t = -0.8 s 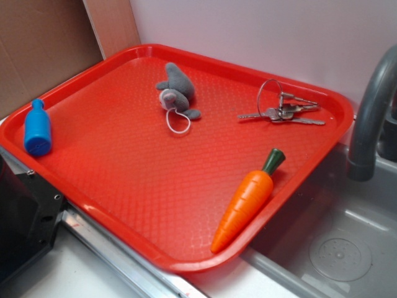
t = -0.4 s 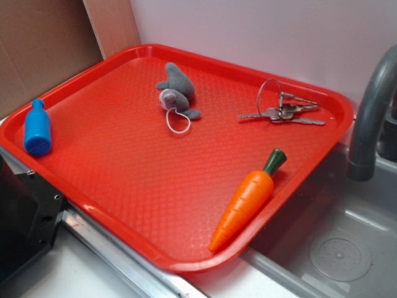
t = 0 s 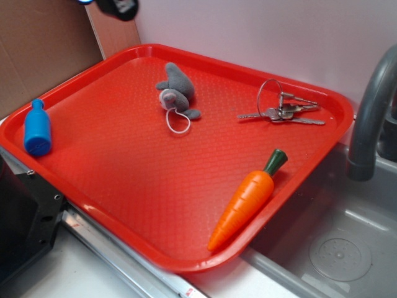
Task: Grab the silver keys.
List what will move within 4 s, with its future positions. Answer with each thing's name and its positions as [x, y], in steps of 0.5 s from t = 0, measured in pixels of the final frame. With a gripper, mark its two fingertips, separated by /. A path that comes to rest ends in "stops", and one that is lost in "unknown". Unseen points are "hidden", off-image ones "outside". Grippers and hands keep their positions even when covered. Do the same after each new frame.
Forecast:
silver keys on wire ring: [282, 109] [282, 109] [282, 109] [282, 109] [282, 109] [282, 109] [277, 103] [272, 96] [266, 89]
robot's right gripper: [96, 10]/[128, 21] [187, 48]/[221, 49] [189, 49]/[223, 49] [255, 74]/[287, 69] [267, 85]/[302, 83] [257, 91]/[294, 98] [261, 97]/[288, 102] [271, 105]/[282, 107] [267, 97]/[277, 101]

